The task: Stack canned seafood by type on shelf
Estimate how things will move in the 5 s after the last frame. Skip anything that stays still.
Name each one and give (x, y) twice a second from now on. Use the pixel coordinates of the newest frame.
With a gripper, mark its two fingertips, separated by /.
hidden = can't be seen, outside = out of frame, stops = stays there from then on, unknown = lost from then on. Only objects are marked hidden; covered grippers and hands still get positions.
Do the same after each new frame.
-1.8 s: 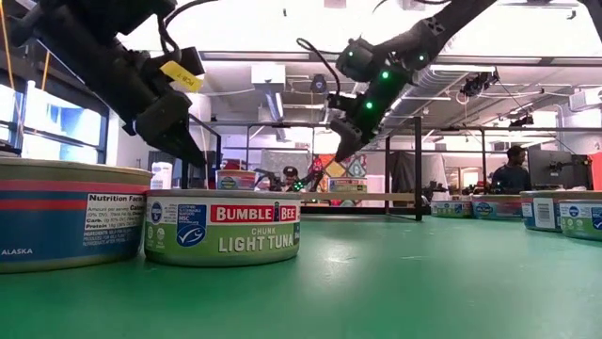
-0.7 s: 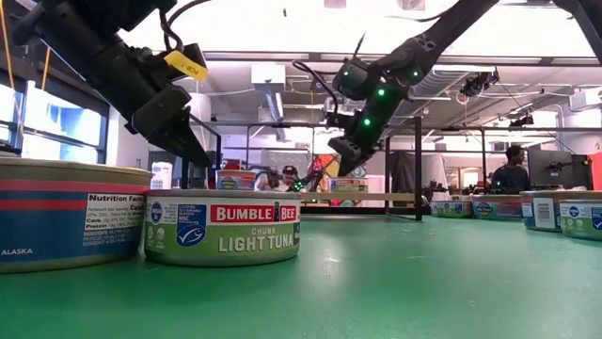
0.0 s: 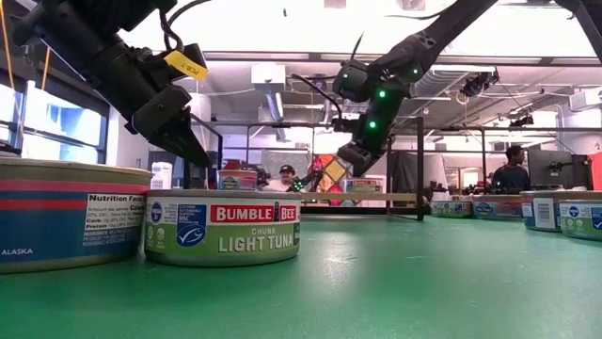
blue and red salmon can: (64, 215) (64, 215) (64, 215) (64, 215) (64, 215) (64, 215) (64, 215) (64, 215) (71, 215) (211, 208) (219, 208)
green Bumble Bee tuna can: (222, 228) (222, 228) (222, 228) (222, 228) (222, 228) (222, 228) (222, 228) (222, 228) (230, 228) (262, 227) (262, 227)
robot's left gripper: (209, 163)/(209, 163) (209, 163)/(209, 163) (209, 163)/(209, 163) (213, 162)/(213, 162) (213, 162)/(213, 162) (212, 160)/(212, 160) (190, 90)/(190, 90) outside (123, 190)/(123, 190) (241, 171)/(241, 171) (215, 123)/(215, 123)
robot's right gripper: (359, 183)/(359, 183) (357, 179)/(357, 179) (324, 171)/(324, 171) (338, 184)/(338, 184) (340, 181)/(340, 181) (333, 154)/(333, 154) (328, 134)/(327, 134) (238, 126)/(229, 134) (222, 167)/(216, 166) (303, 136)/(296, 126) (291, 201)/(293, 191)

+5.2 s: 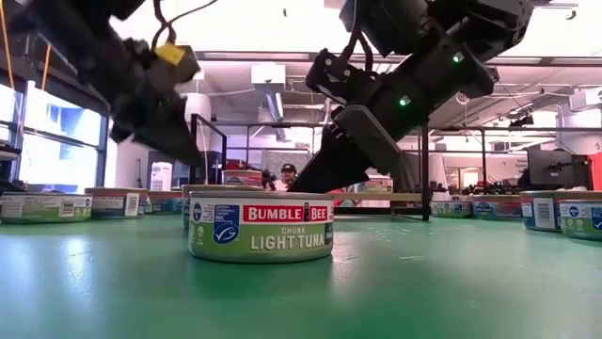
blue and red salmon can: (223, 208) (217, 203) (210, 198) (201, 194) (192, 190) (192, 189) (195, 189) (201, 189) (208, 188) (239, 174) (278, 158)
robot's left gripper: (201, 167)/(201, 167) (195, 188)/(195, 188) (173, 193)/(173, 193) (168, 198)/(168, 198) (156, 200)/(156, 200) (194, 179)/(194, 179) (195, 179)/(195, 179) (199, 176)/(199, 176) (206, 171)/(206, 171) (184, 185)/(184, 185) (183, 169)/(183, 169)
robot's right gripper: (286, 199)/(291, 192) (287, 199)/(291, 192) (280, 188)/(283, 184) (259, 165)/(255, 146) (235, 176)/(235, 174) (219, 160)/(214, 162) (228, 159)/(225, 150) (211, 156)/(199, 145) (210, 179)/(199, 167) (256, 169)/(249, 156) (267, 156)/(268, 142)

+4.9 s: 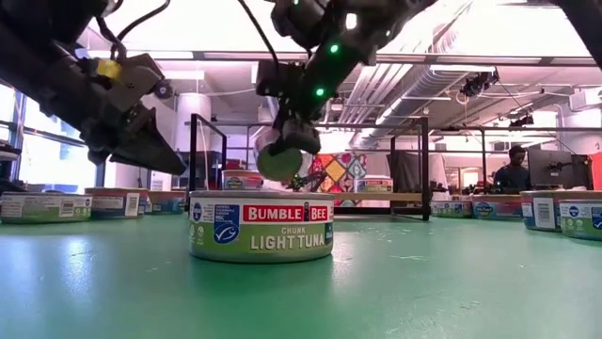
blue and red salmon can: (278, 155) (276, 169) (275, 178) (276, 180) stops
robot's left gripper: (183, 171)/(183, 171) (183, 167)/(183, 167) (183, 167)/(183, 167) (183, 166)/(183, 166) (183, 166)/(183, 166) (183, 166)/(183, 166) (184, 165)/(184, 165) (186, 163)/(186, 163) (184, 162)/(184, 162) (160, 129)/(160, 129) (174, 78)/(174, 78)
robot's right gripper: (270, 150)/(270, 136) (269, 172)/(268, 156) (273, 186)/(270, 165) (276, 171)/(278, 160) (294, 170)/(298, 163) (267, 154)/(270, 152) (279, 174)/(280, 174) (281, 173)/(282, 172) (271, 155)/(272, 155) (251, 155)/(251, 155) (354, 141)/(354, 141)

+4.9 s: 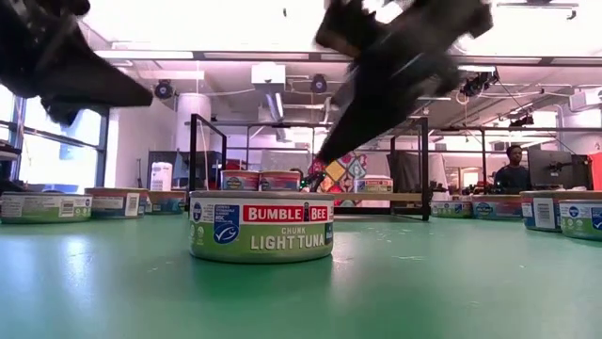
green Bumble Bee tuna can: (262, 227) (262, 227) (258, 223) (255, 219) (251, 218) (245, 218) (239, 218) (223, 218) (220, 218) (228, 217) (231, 215)
robot's left gripper: (154, 94)/(154, 94) (273, 88)/(273, 88) (277, 205)/(277, 205) (251, 184)/(251, 184) (230, 199)/(230, 199) (212, 216)/(212, 216) (196, 220)/(196, 220) (192, 169)/(192, 169) (189, 155)/(189, 155) (183, 212)/(183, 212) (175, 217)/(175, 217)
robot's right gripper: (325, 158)/(325, 158) (455, 61)/(455, 61) (448, 106)/(446, 107) (407, 168)/(395, 166) (399, 173)/(389, 170) (394, 171)/(383, 166) (389, 165)/(378, 161) (379, 168)/(370, 164) (377, 165)/(368, 162) (377, 165)/(367, 162) (363, 146)/(352, 142)

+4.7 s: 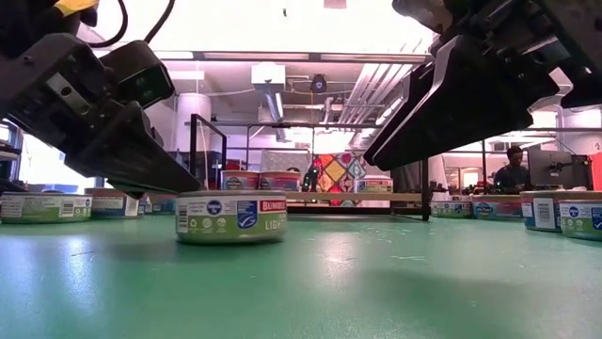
green Bumble Bee tuna can: (231, 217) (230, 213) (229, 210) (228, 209) (224, 207) (226, 212) (226, 212) (234, 202) (249, 188) (271, 170) (324, 140)
robot's left gripper: (179, 216)/(179, 216) (175, 217)/(175, 217) (171, 218)/(171, 218) (169, 219)/(169, 219) (170, 219)/(170, 219) (170, 218)/(170, 218) (170, 220)/(170, 220) (166, 223)/(166, 223) (165, 224)/(165, 224) (173, 192)/(173, 192) (182, 196)/(182, 196)
robot's right gripper: (377, 165)/(367, 162) (349, 138)/(335, 128) (326, 186)/(305, 160) (309, 214)/(281, 164) (278, 225)/(251, 165) (296, 257)/(260, 202) (296, 247)/(259, 199) (274, 234)/(237, 183) (236, 229)/(216, 185) (280, 162)/(276, 144) (323, 149)/(325, 140)

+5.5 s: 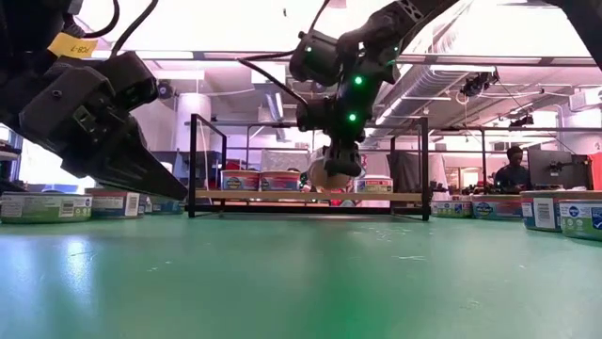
green Bumble Bee tuna can: (329, 170) (331, 173) (334, 184) (336, 185) stops
robot's left gripper: (184, 195)/(184, 195) (184, 194)/(184, 194) (184, 193)/(184, 193) (184, 193)/(184, 193) (184, 193)/(184, 193) (184, 193)/(184, 193) (184, 193)/(184, 193) (184, 193)/(184, 193) (186, 159)/(186, 159) (155, 96)/(155, 96) (85, 140)/(85, 140)
robot's right gripper: (329, 175)/(330, 166) (334, 185)/(334, 172) (339, 194)/(341, 178) (344, 189)/(352, 180) (336, 179)/(345, 172) (332, 181)/(334, 180) (332, 179)/(333, 179) (320, 168)/(320, 168) (275, 132)/(275, 132) (297, 149)/(297, 149) (291, 126)/(291, 126)

